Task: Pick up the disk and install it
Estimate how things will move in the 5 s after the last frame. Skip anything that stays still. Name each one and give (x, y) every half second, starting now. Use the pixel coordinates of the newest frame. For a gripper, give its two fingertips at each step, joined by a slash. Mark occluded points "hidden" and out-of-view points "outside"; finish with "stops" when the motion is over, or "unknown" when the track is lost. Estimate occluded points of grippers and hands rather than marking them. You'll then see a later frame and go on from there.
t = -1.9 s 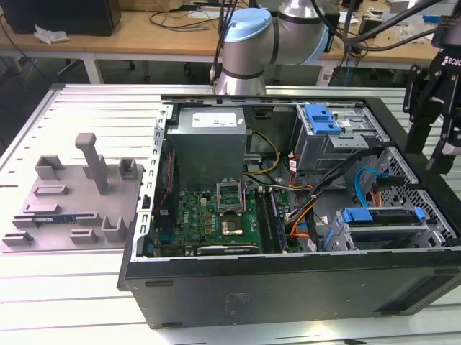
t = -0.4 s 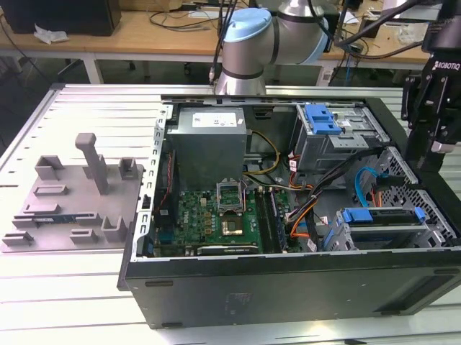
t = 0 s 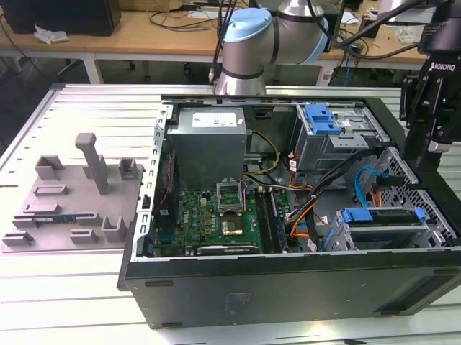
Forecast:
gripper: (410, 160)/(424, 170) (408, 161)/(421, 171) (402, 165)/(414, 174) (400, 163)/(412, 172) (399, 165)/(410, 175) (397, 169)/(408, 179) (394, 172)/(404, 182) (393, 175)/(403, 185) (393, 179)/(399, 185) stops

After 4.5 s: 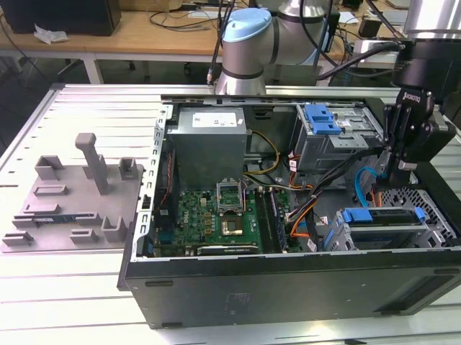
black SATA power connector: (390, 183) (390, 182) (390, 182) (390, 182) (392, 185) (393, 188) stops
gripper: (393, 180)/(398, 186) (395, 182)/(397, 184) (395, 182)/(397, 184) (397, 180)/(399, 182) (398, 185)/(400, 187) (399, 186)/(401, 188) (401, 186)/(404, 188) (402, 186)/(405, 188) (403, 188)/(405, 191) (397, 186)/(399, 189) (397, 187)/(399, 190)

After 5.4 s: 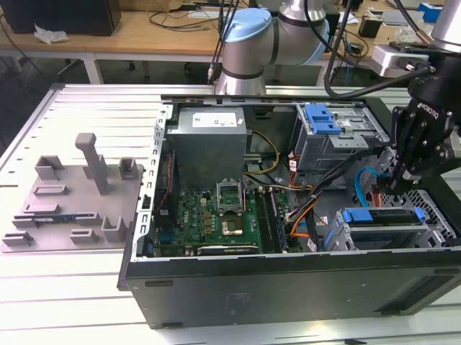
black SATA power connector: (395, 190) (397, 193) (398, 196) (399, 197) (400, 199) (401, 201) stops
gripper: (397, 188)/(399, 191) (399, 191)/(401, 194) (401, 193)/(404, 196) (404, 196)/(406, 200) (405, 198)/(408, 201) stops

